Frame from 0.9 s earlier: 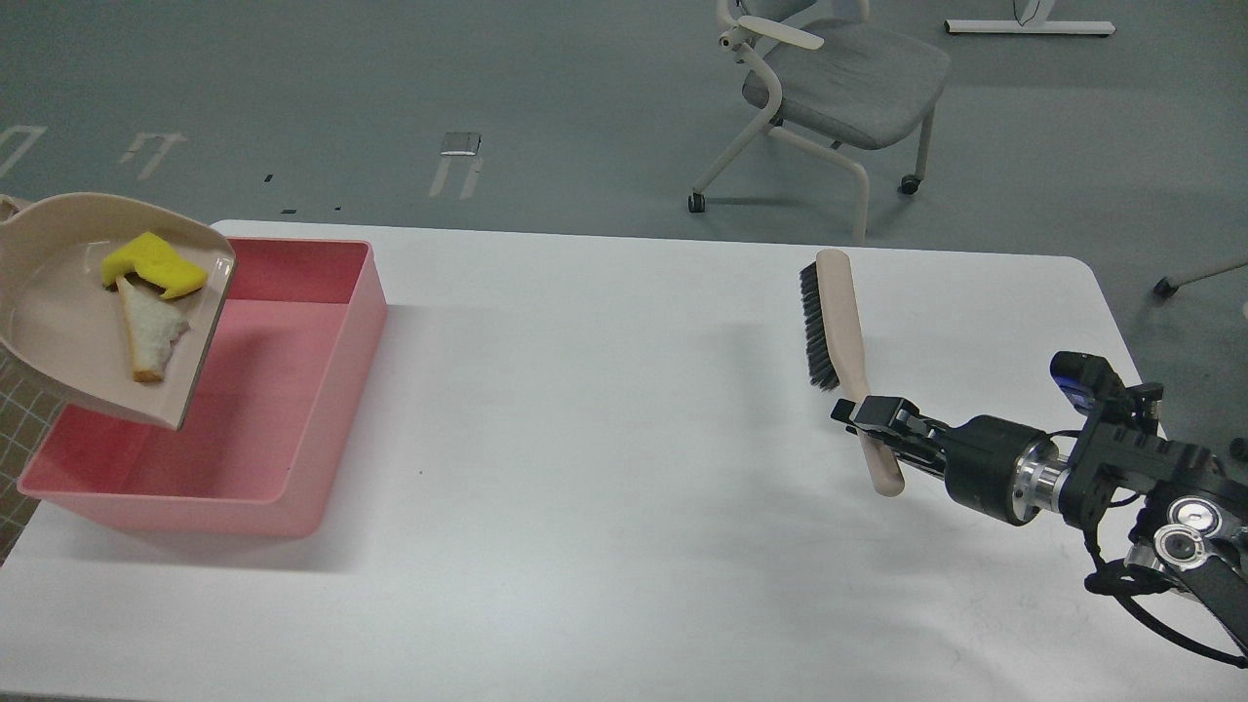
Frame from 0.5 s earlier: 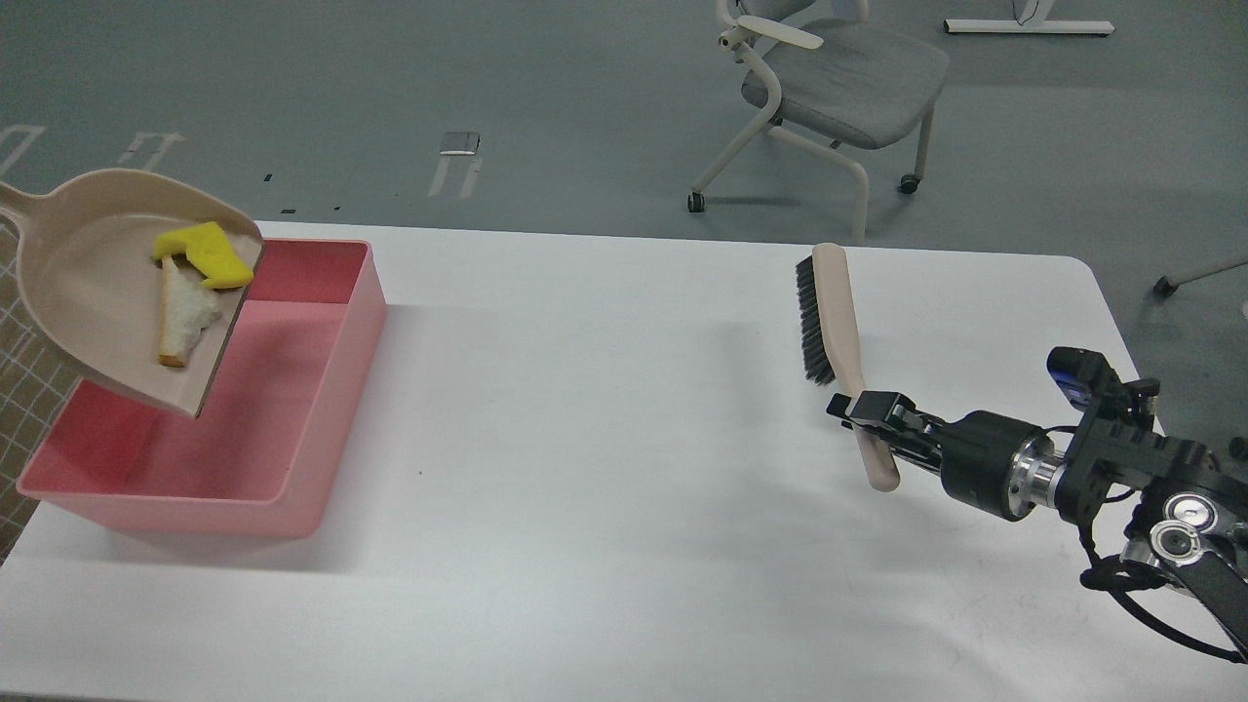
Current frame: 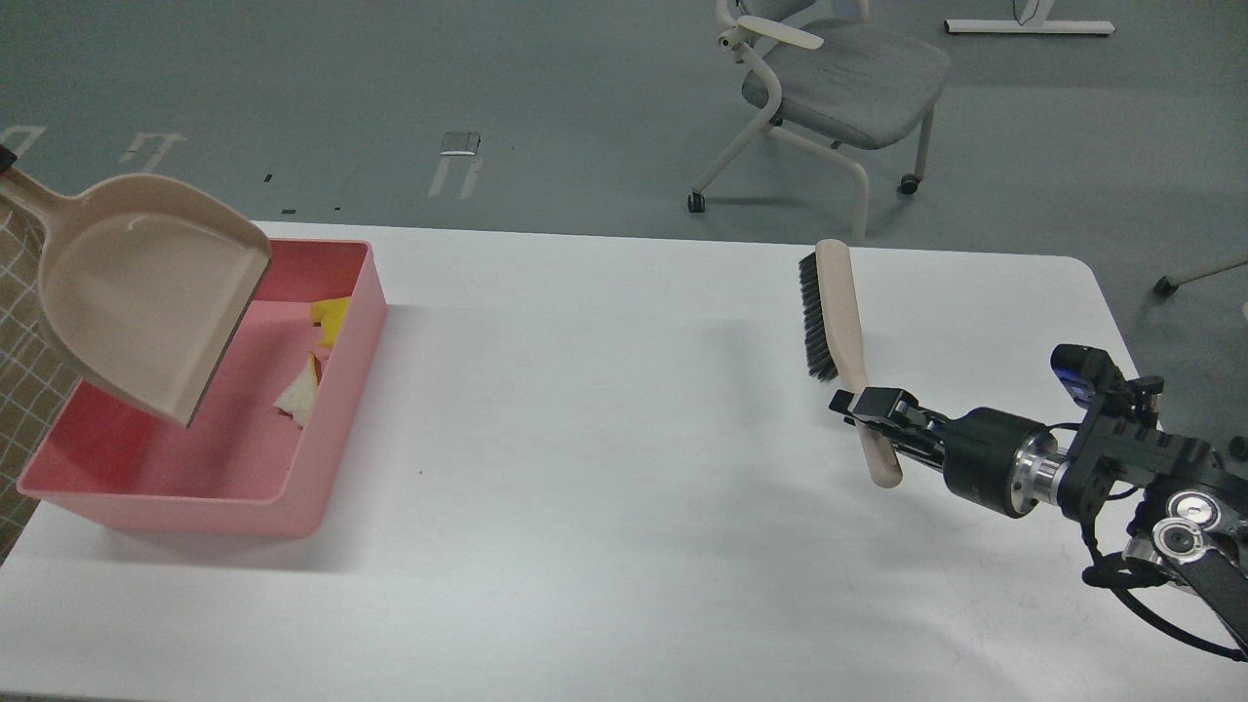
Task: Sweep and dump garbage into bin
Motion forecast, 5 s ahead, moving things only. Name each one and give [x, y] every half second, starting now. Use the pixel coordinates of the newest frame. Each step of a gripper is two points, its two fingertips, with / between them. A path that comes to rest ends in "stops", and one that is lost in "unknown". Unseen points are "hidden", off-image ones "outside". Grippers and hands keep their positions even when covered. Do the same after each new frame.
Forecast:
beige dustpan: [133, 283] [129, 98] [299, 179] [519, 249] [633, 310] [671, 352] [696, 391] [704, 407] stops
hand brush with dark bristles: [842, 343] [842, 337] [862, 325] [904, 304] [935, 327] [945, 379] [943, 417] [942, 436] [943, 442] stops
robot's left gripper: outside outside [176, 89]/[177, 93] [464, 169]/[463, 173] [529, 233]/[527, 236] [583, 275]/[581, 279] [619, 313]/[616, 317] [626, 306]/[598, 347] [601, 301]/[571, 340] [506, 259]/[473, 294] [568, 170]/[545, 214]
robot's right gripper: [837, 402]/[843, 408] [838, 396]/[844, 402] [856, 381]/[862, 387] [896, 359]/[902, 365] [925, 384]/[931, 391] [938, 443]/[945, 450] [936, 473]/[943, 480] [928, 488]/[947, 505] [909, 459]/[948, 505] [907, 455]/[946, 501] [946, 374]/[970, 430]

